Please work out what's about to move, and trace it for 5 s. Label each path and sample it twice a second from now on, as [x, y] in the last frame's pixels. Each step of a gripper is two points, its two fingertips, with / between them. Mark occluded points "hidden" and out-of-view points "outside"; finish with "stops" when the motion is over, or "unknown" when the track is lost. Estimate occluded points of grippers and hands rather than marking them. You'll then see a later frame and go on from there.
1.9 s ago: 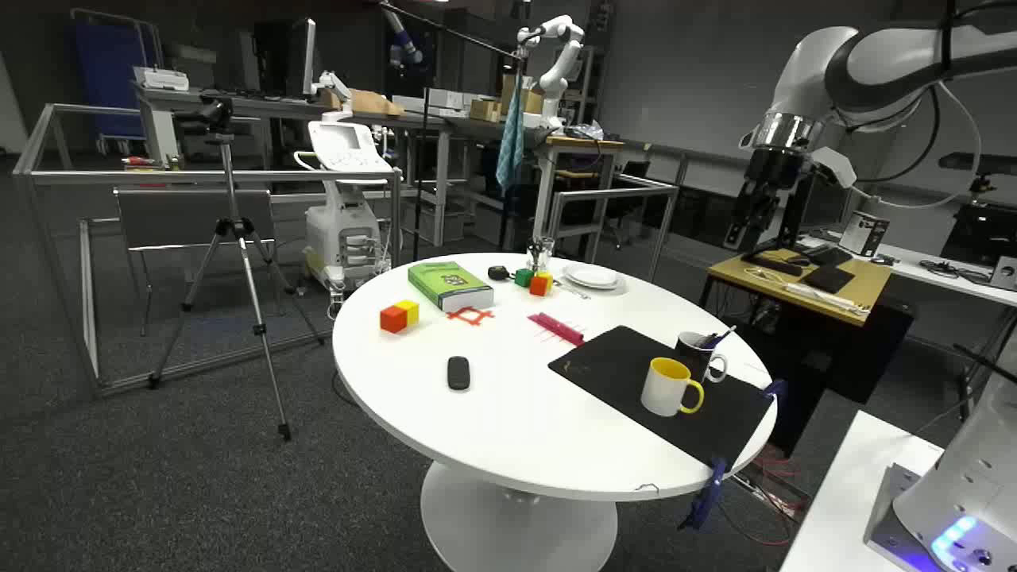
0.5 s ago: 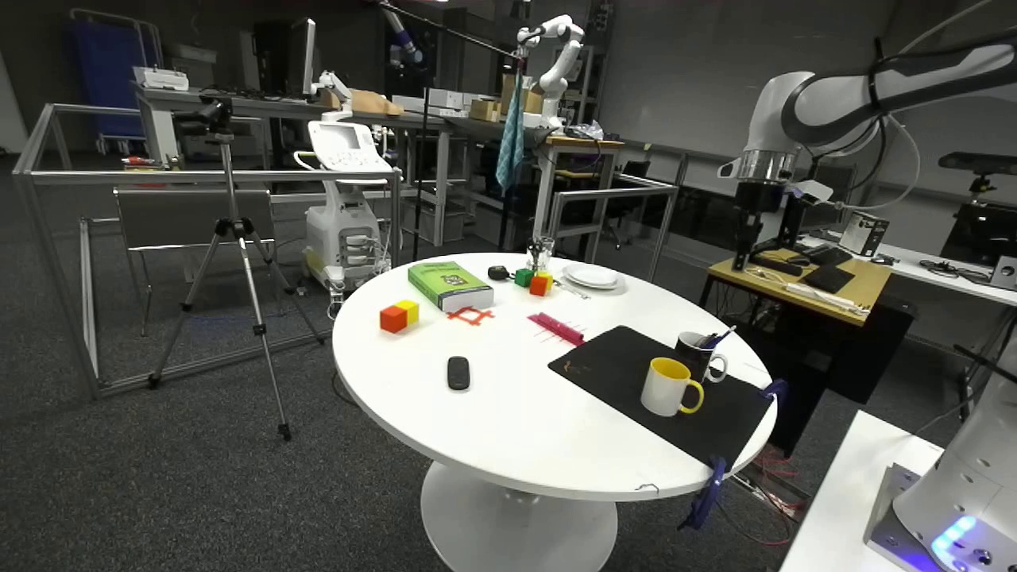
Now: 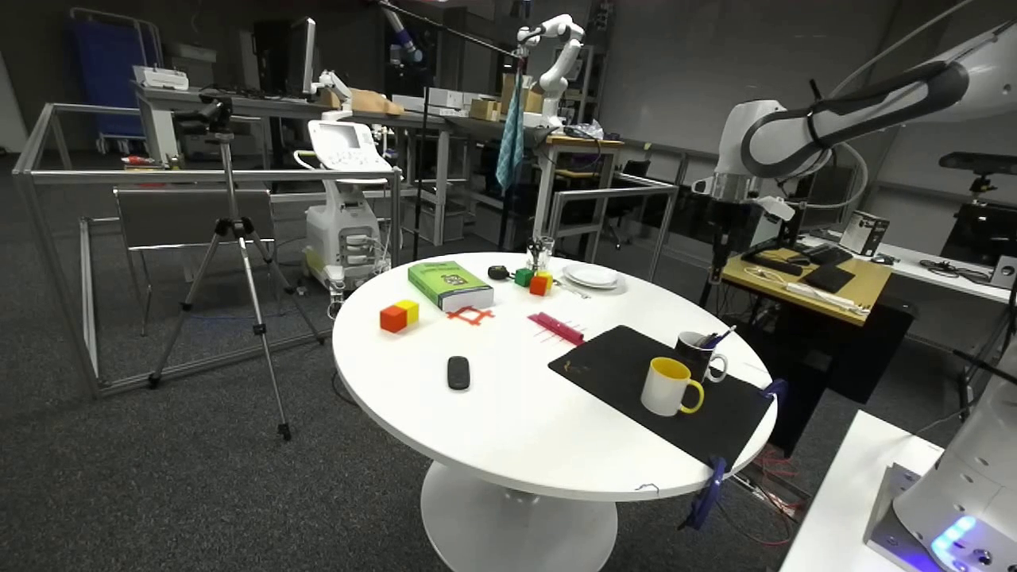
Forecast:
gripper: [714, 273]/[714, 283] [695, 284]/[695, 296] [703, 292]/[708, 303] [701, 295]/[707, 306] [701, 305]/[711, 319] [704, 314]/[715, 329] [706, 320]/[718, 335] [706, 324]/[718, 339] [704, 326]/[715, 340] [699, 323]/[709, 338] [697, 324]/[706, 340]

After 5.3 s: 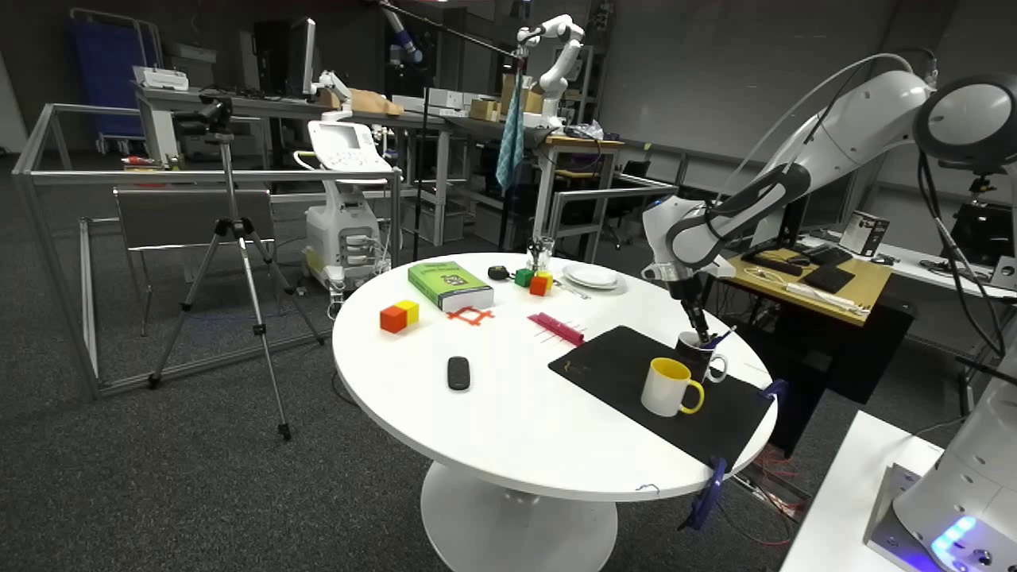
black pen: [696, 351] [696, 351] [696, 351] [696, 351] [696, 351] [694, 351] [693, 344] [692, 325] [691, 306] stops
gripper: [696, 327]/[706, 342] [697, 334]/[702, 343] [701, 337]/[702, 339] [701, 332]/[706, 341] [703, 338]/[707, 345] [705, 341]/[707, 343] [704, 335]/[706, 337] [705, 314]/[706, 316] [708, 289]/[709, 291] stops

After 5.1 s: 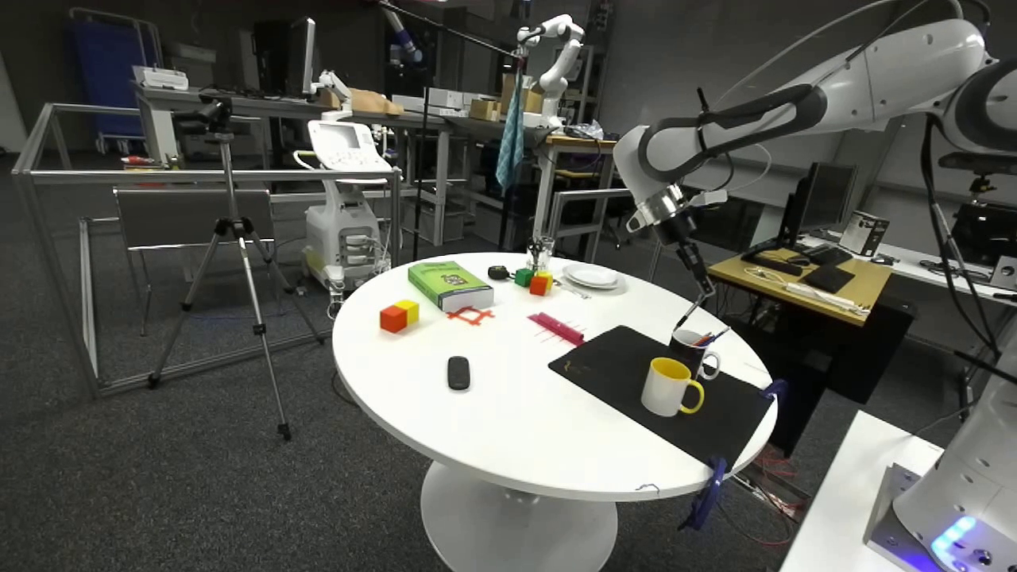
black pen: [691, 310] [694, 326] [692, 335] [690, 344] [685, 351] [679, 358] [675, 366] [674, 376] stops
gripper: [709, 294]/[710, 295] [709, 313]/[709, 314] [703, 323]/[704, 324] [704, 329]/[704, 330] [703, 338]/[704, 339] [693, 344]/[693, 346] [687, 352]/[688, 354] [686, 352]/[687, 358] [682, 340]/[683, 350] [692, 326]/[695, 334] [710, 316]/[715, 324]

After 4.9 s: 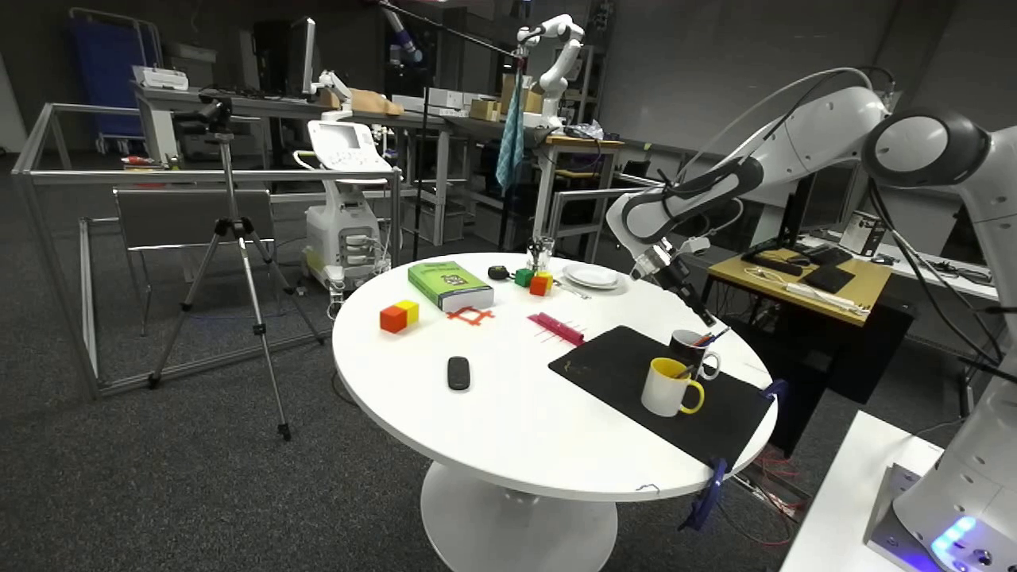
blue pen: [704, 345] [704, 345] [704, 345] [704, 345] [704, 345] [704, 345] [704, 345] [704, 344] [709, 324] [720, 299] [721, 295]
gripper: [708, 317]/[713, 325] [722, 311]/[726, 319] [722, 315]/[725, 325] [726, 322]/[727, 333] [730, 324]/[731, 335] [733, 329]/[734, 336] [734, 334]/[734, 335] [734, 334]/[734, 335] [738, 313]/[738, 313] [762, 282]/[763, 282] [764, 276]/[764, 276]

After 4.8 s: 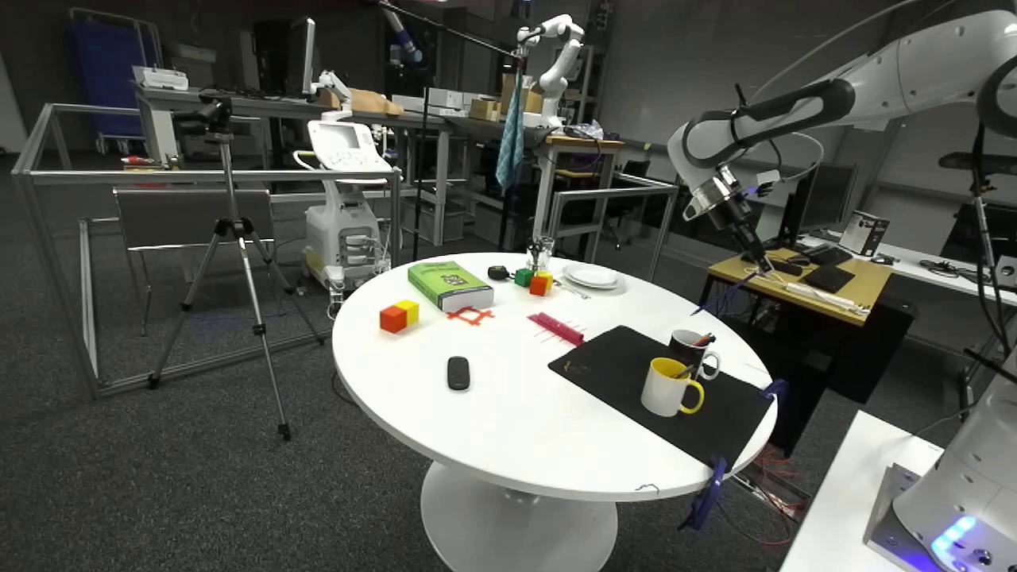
blue pen: [729, 289] [709, 303] [704, 325] [702, 341] [697, 350] [686, 364] [682, 372] stops
gripper: [769, 274]/[770, 274] [751, 283]/[752, 283] [741, 302]/[742, 302] [741, 316]/[742, 316] [735, 325]/[735, 326] [719, 341]/[719, 342] [713, 349]/[713, 350] [708, 340]/[709, 346] [709, 309]/[709, 316] [700, 304]/[702, 315] [707, 312]/[709, 325]

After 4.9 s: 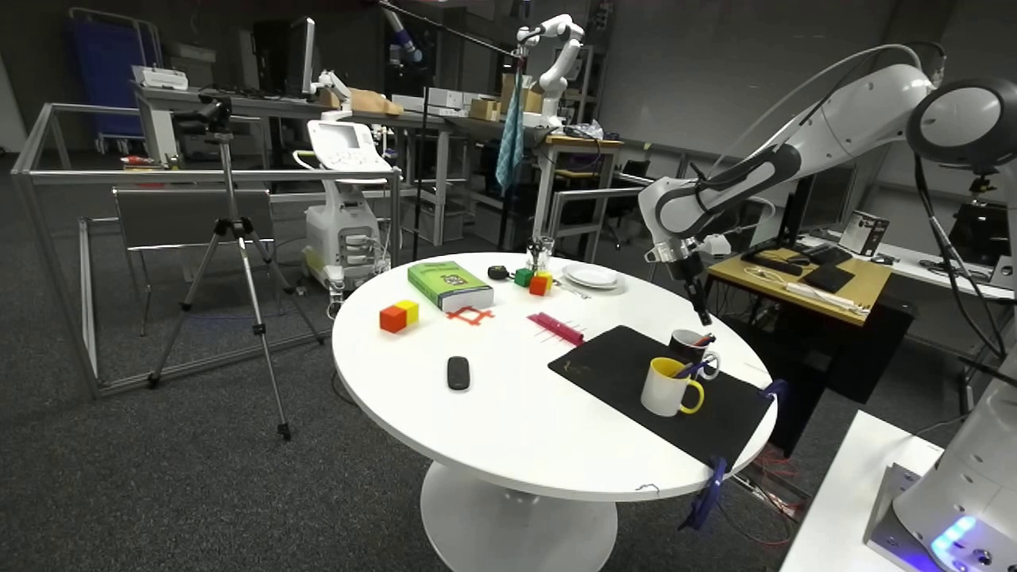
gripper: [705, 312]/[708, 324] [705, 316]/[708, 329] [703, 324]/[705, 336] [701, 326]/[704, 338] [706, 328]/[711, 341] [718, 326]/[724, 340] [718, 331]/[723, 346] [715, 333]/[719, 349] stops

